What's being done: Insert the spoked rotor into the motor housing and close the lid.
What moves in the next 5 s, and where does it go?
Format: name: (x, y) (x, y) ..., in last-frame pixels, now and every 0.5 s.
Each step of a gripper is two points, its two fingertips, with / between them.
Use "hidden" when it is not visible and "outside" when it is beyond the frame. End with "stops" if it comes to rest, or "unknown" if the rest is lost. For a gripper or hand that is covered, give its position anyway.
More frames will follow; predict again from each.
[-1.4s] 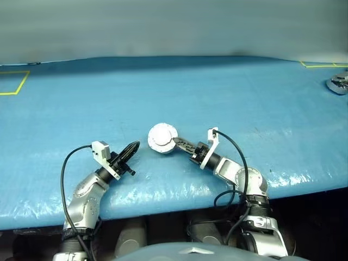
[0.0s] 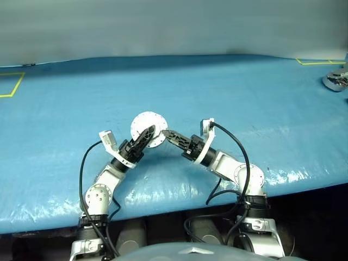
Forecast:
round silver motor housing: (149, 130) (150, 129) (150, 126) (149, 128) (149, 132) (150, 133) (141, 134) (114, 131) (83, 131) (74, 130) (71, 131)
left gripper: (155, 125)/(152, 136) (163, 128)/(159, 138) (162, 125)/(159, 135) (158, 123)/(156, 133) (153, 122)/(152, 132) (152, 121)/(151, 131) (141, 122)/(141, 132) (109, 119)/(112, 130) (72, 118)/(79, 130) (62, 111)/(79, 112) (110, 120)/(129, 125)
right gripper: (162, 131)/(163, 136) (163, 131)/(163, 136) (162, 128)/(163, 134) (162, 130)/(163, 136) (162, 134)/(163, 139) (162, 134)/(164, 140) (163, 126)/(167, 135) (166, 123)/(171, 133) (169, 125)/(174, 134) (174, 123)/(182, 125) (182, 127)/(194, 119)

